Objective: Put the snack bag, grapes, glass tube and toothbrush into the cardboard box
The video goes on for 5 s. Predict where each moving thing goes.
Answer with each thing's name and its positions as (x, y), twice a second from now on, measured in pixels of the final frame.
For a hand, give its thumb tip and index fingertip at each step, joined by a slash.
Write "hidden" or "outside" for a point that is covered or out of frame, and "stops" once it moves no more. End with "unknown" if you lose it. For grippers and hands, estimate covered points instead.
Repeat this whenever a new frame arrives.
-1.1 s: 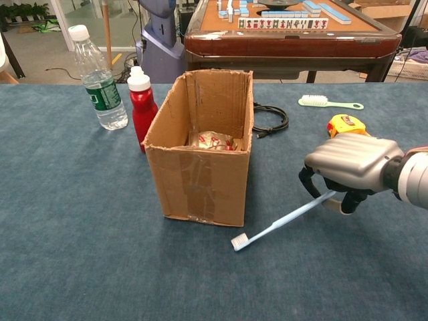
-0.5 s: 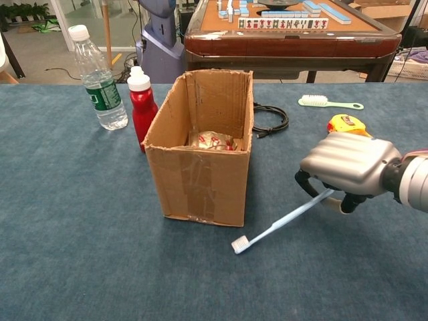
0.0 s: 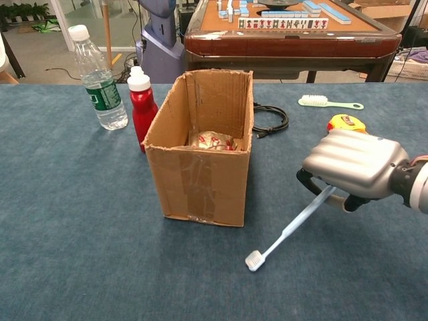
light blue toothbrush: (293, 227) (303, 211) (312, 195) (310, 156) (312, 108) (305, 83) (285, 76) (246, 92) (204, 132) (198, 146) (199, 146)
silver five-fingered robot hand: (328, 199)/(322, 195) (340, 183)/(334, 179) (352, 168)/(347, 163) (358, 132)/(352, 126) (362, 89)/(356, 81) (354, 64)/(349, 56) (332, 55)/(327, 48) (293, 67)/(283, 54) (268, 77)/(230, 31) (309, 67)/(285, 30) outside

